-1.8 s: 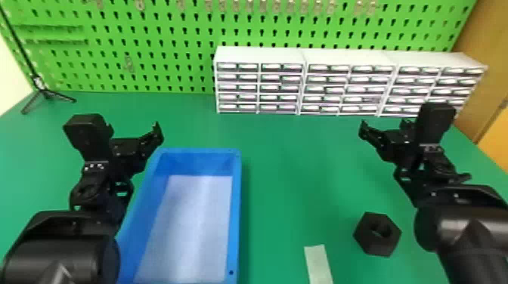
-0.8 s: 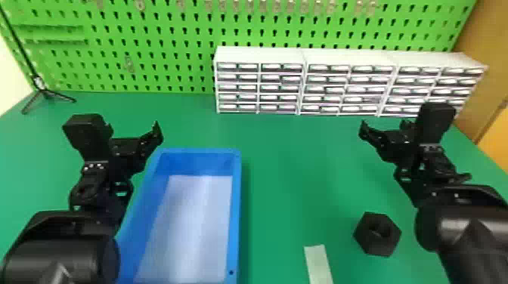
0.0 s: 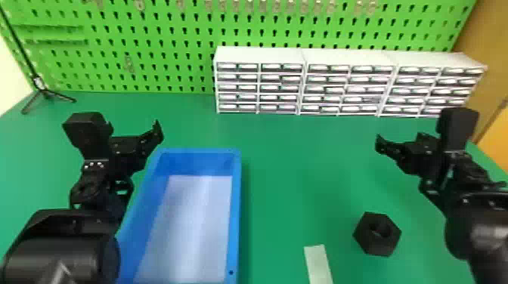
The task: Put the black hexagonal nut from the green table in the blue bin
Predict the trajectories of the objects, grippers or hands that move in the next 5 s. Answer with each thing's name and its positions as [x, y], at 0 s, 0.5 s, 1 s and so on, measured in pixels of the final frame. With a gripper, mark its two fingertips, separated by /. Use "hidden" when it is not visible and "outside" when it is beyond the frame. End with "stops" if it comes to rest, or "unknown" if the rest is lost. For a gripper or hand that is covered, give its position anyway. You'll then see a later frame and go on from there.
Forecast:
robot's right gripper: [378, 137]/[415, 135] [393, 159]/[428, 153] [405, 182]/[437, 169] [411, 204]/[435, 181] [421, 221]/[440, 194] [418, 231]/[432, 201] [416, 238]/[428, 208] [415, 237]/[428, 207] [414, 238]/[427, 209] [415, 237]/[428, 208] [410, 235]/[423, 206]

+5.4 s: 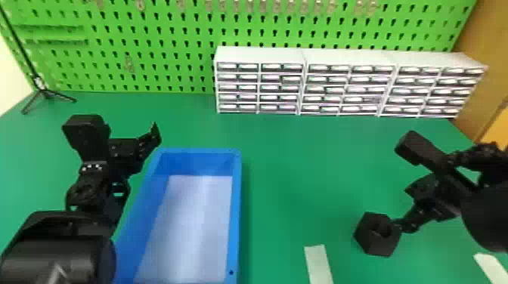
black hexagonal nut: [377, 234] [377, 234] [377, 234] [377, 234] [377, 233] [379, 229] [385, 226] [392, 197] [385, 166] [353, 140] [304, 124]
robot's right gripper: [392, 225]/[405, 196] [382, 225]/[395, 197] [378, 228]/[392, 202] [375, 228]/[388, 203] [374, 227]/[384, 210] [376, 224]/[380, 217] [384, 220]/[388, 213] [396, 193]/[400, 186] [385, 159]/[389, 151] [355, 130]/[359, 122] [306, 113]/[309, 104]

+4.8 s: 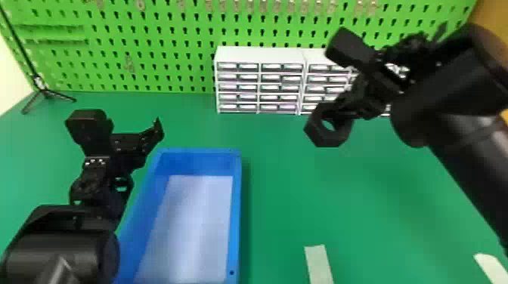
black hexagonal nut: [329, 125] [268, 122] [212, 138] [185, 171] [183, 178] [182, 192] [177, 200] stops
robot's right gripper: [327, 118]/[330, 110] [268, 109]/[271, 100] [212, 129]/[215, 120] [185, 162]/[188, 153] [182, 169]/[186, 160] [183, 177]/[194, 152] [185, 177]/[197, 151] [186, 176]/[197, 151] [203, 149]/[217, 127] [245, 106]/[262, 89] [283, 84]/[304, 73]

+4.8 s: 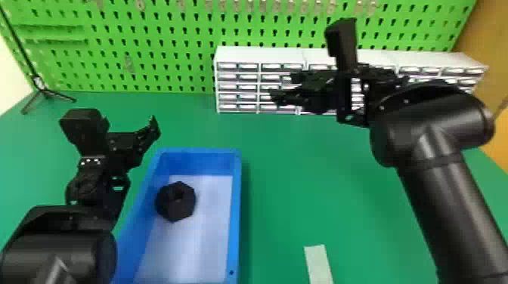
robot's left gripper: [106, 119]/[150, 117] [105, 119]/[150, 117] [107, 118]/[152, 117] [109, 119]/[154, 117] [112, 118]/[156, 117] [113, 119]/[157, 117] stops
robot's right gripper: [268, 91]/[288, 78] [301, 79]/[324, 71] [320, 87]/[349, 82] [334, 100]/[364, 98] [341, 111]/[372, 111] [339, 115]/[369, 116] [339, 117]/[369, 118] [339, 119]/[369, 120] stops

